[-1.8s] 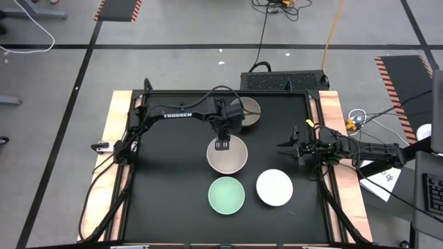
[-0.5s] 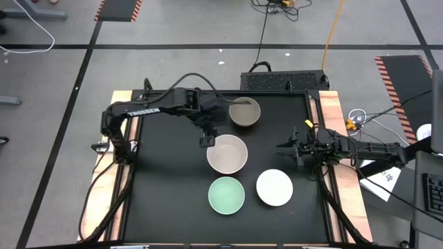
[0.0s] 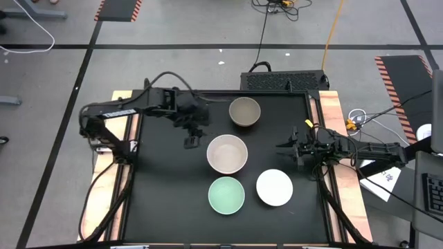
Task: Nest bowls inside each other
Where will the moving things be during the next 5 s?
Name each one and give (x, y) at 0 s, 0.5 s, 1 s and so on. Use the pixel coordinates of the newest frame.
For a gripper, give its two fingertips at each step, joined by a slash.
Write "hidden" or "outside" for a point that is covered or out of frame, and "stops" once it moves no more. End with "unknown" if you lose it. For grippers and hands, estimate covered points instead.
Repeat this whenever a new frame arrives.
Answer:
left gripper: (206, 135)/(207, 125) (192, 127)/(192, 116) (181, 132)/(179, 121) (166, 133)/(165, 121) (156, 142)/(160, 130) (159, 148)/(162, 140) (161, 152)/(162, 147) (161, 153)/(162, 148) (161, 153)/(161, 150) (163, 152)/(164, 150) (168, 151)/(169, 149)

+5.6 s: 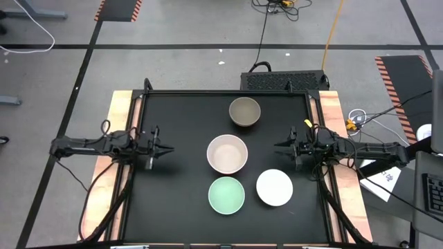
right gripper: (273, 145)/(275, 151) (273, 144)/(275, 151) (275, 138)/(276, 146) (275, 127)/(274, 134) (272, 115)/(271, 121) (270, 103)/(267, 109) (265, 97)/(265, 105) (261, 97)/(262, 105) (259, 98)/(261, 106) (255, 99)/(256, 105) (250, 100)/(251, 105)

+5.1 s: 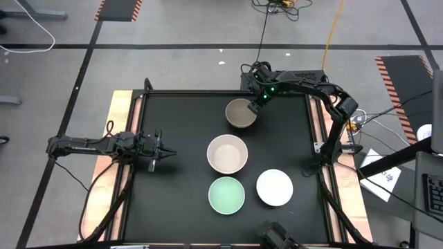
grey-brown bowl: (241, 113) (240, 110) (239, 106) (238, 103) (235, 108) (239, 108) (246, 128) (240, 146) (235, 144) (233, 146) (231, 149)
right gripper: (249, 100)/(250, 104) (248, 96)/(249, 100) (246, 92)/(247, 96) (244, 89)/(246, 91) (240, 92)/(241, 94) (244, 90)/(246, 93) (249, 109)/(250, 112) (241, 128)/(243, 130) (237, 125)/(238, 128) (234, 127)/(235, 130) (231, 131)/(233, 134)

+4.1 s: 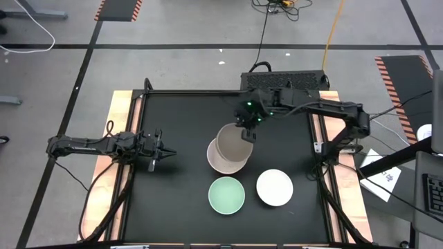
grey-brown bowl: (235, 142) (233, 146) (231, 150) (234, 152) stops
right gripper: (236, 124)/(237, 127) (233, 128)/(235, 131) (231, 132)/(232, 135) (234, 133)/(235, 136) (235, 133)/(236, 136) (234, 134)/(235, 137) (232, 134)/(234, 137) (233, 136)/(235, 138) stops

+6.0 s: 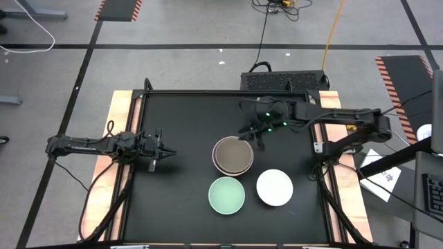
left gripper: (176, 154)/(177, 151) (176, 154)/(177, 151) (176, 155)/(177, 152) (176, 156)/(177, 153) (176, 156)/(177, 153) (176, 156)/(177, 153) (176, 156)/(177, 153) (176, 156)/(177, 153) (175, 153)/(175, 150) (179, 153)/(179, 149) (187, 162)/(191, 150)
right gripper: (237, 131)/(239, 139) (249, 143)/(252, 150) (264, 145)/(267, 151) (270, 147)/(271, 154) (276, 149)/(278, 155) (278, 154)/(284, 160) stops

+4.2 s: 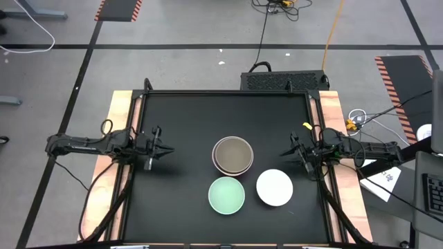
mint green bowl: (226, 196) (226, 196) (226, 196) (226, 196) (226, 196) (226, 196) (226, 196) (226, 196) (226, 196) (226, 196) (216, 201)
left gripper: (174, 151)/(174, 149) (183, 154)/(183, 149) (190, 167)/(196, 151) (197, 177)/(200, 163) (203, 183)/(206, 170) (208, 186)/(212, 174) (213, 189)/(217, 177) (216, 190)/(217, 177) (217, 190)/(217, 178) (216, 184)/(216, 181) (211, 187)/(211, 183)

